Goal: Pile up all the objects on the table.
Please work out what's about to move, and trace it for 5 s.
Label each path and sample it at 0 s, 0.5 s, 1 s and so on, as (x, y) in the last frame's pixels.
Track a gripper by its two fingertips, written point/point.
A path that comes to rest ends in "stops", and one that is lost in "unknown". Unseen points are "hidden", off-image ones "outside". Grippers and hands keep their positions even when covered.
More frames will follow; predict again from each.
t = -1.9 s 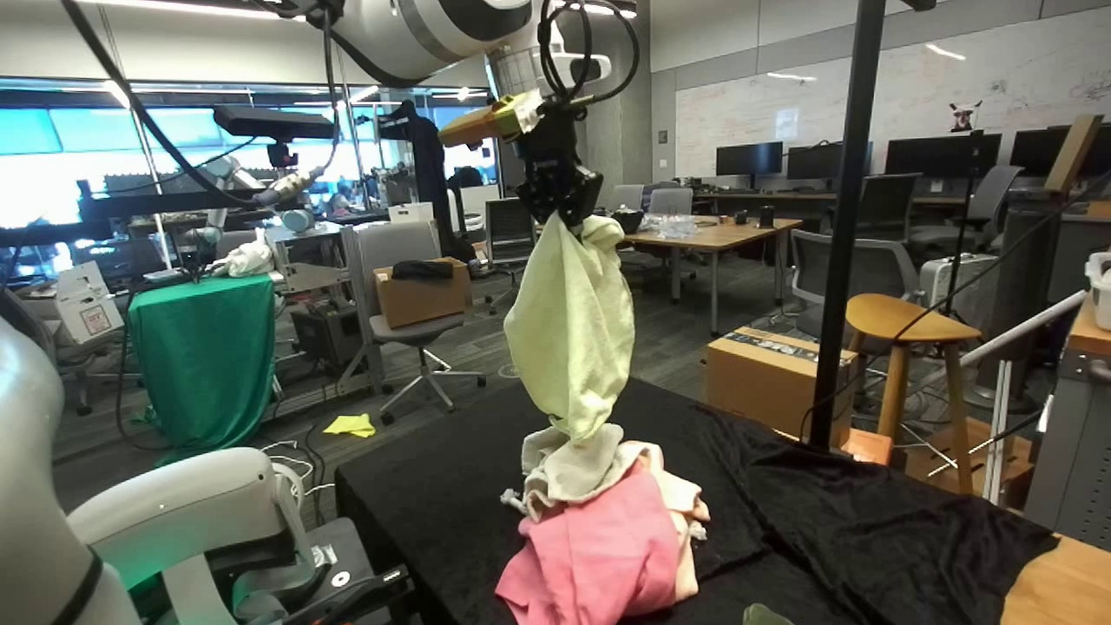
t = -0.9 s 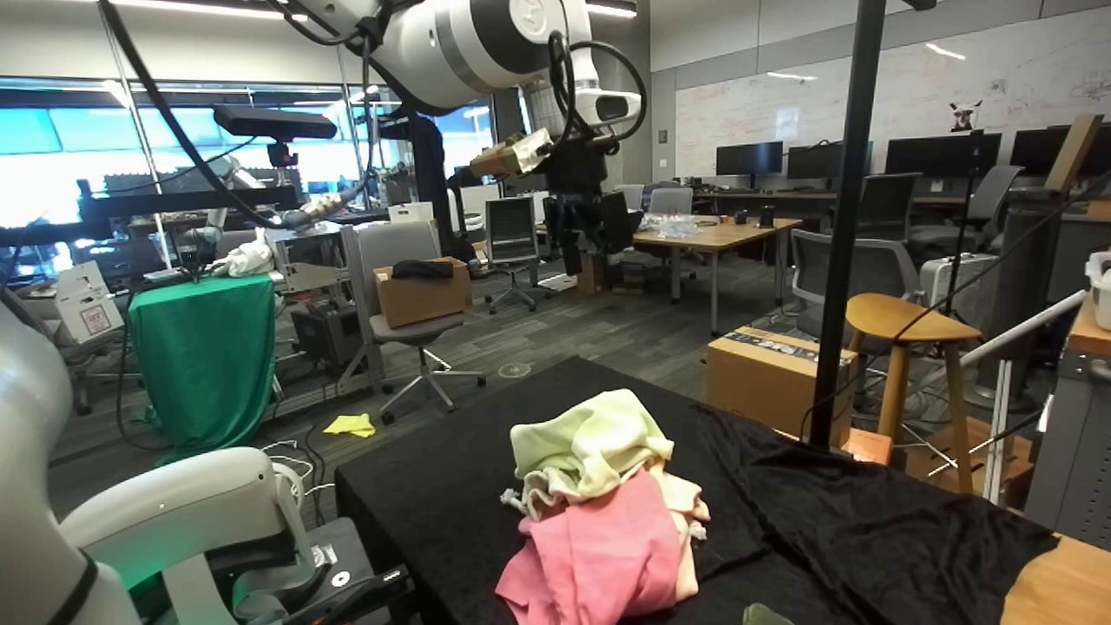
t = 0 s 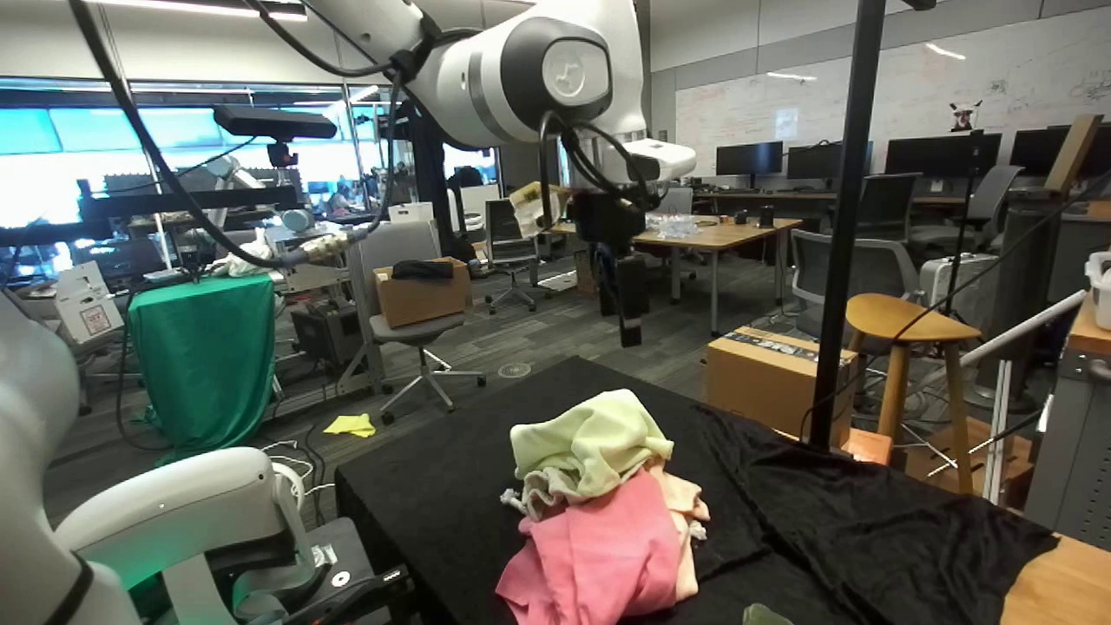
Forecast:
gripper: (635, 343)/(613, 316) (640, 403)/(633, 362) (618, 469)/(606, 426) (640, 528)/(609, 481) (665, 563)/(623, 507) outside/(652, 558) outside/(675, 583) outside/(650, 589) outside/(641, 591) outside/(635, 596) outside/(632, 613)

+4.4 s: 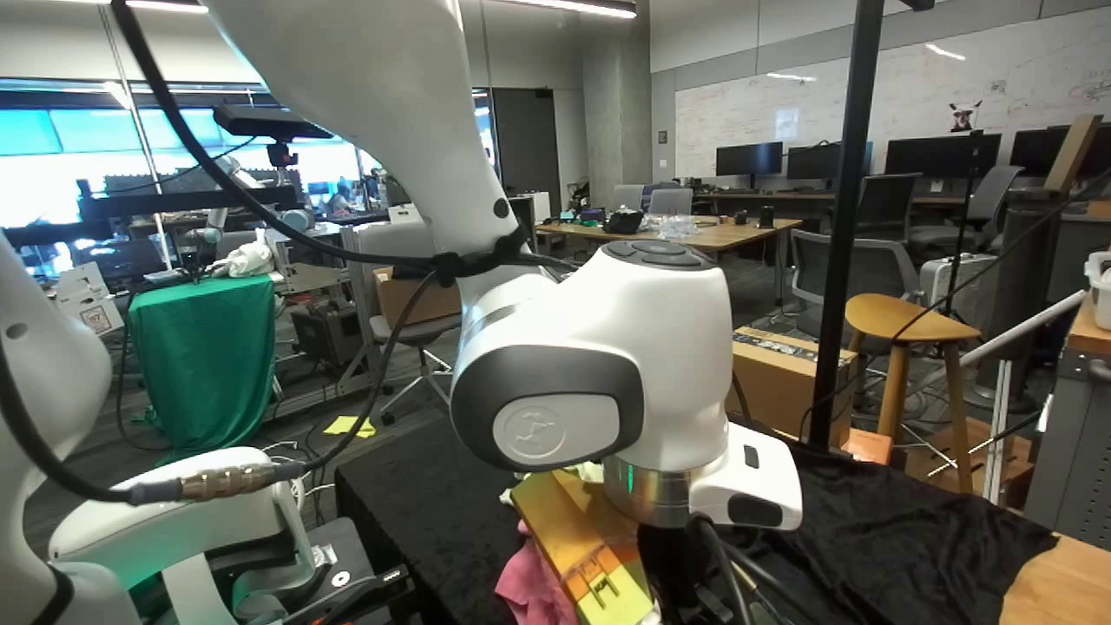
orange plush carrot with green leaves: hidden hidden hidden hidden hidden hidden hidden (738, 623) (737, 540) (707, 426) (656, 388)
gripper: outside/(636, 593) outside/(633, 611) outside/(631, 611) outside outside outside outside outside (724, 550)/(712, 544) (686, 423)/(676, 421) (635, 386)/(627, 385)

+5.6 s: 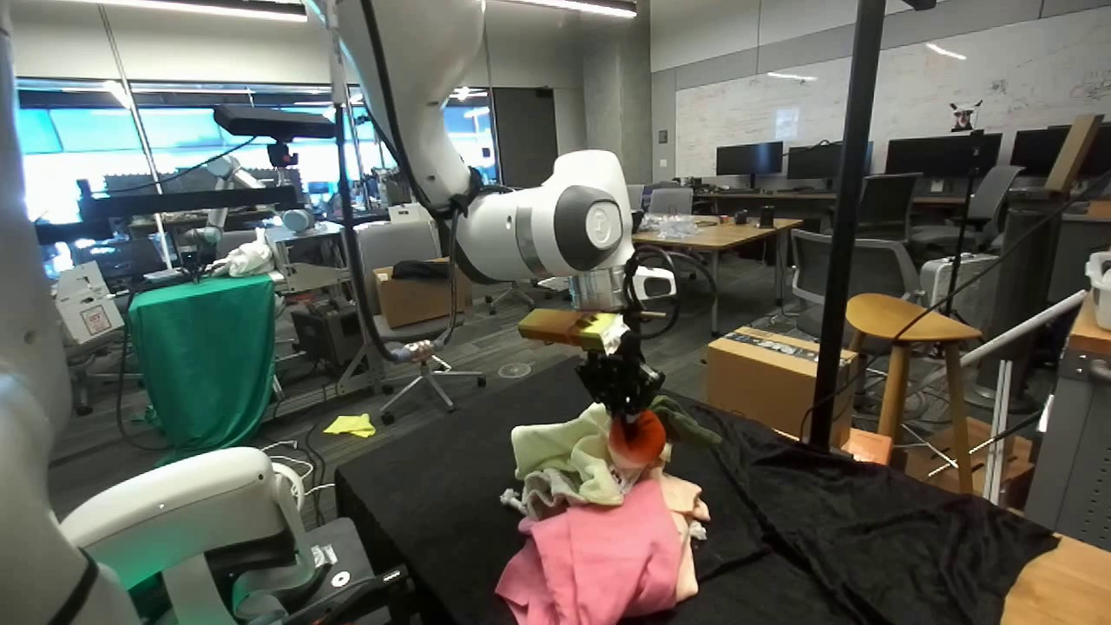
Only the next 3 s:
orange plush carrot with green leaves: (647, 432) (637, 461) (635, 467) (641, 460) stops
gripper: (631, 435)/(624, 433) (611, 474)/(605, 472) (612, 474)/(591, 465) (618, 438)/(573, 425) (593, 367)/(545, 362) (562, 294)/(514, 296) (522, 288)/(477, 288)

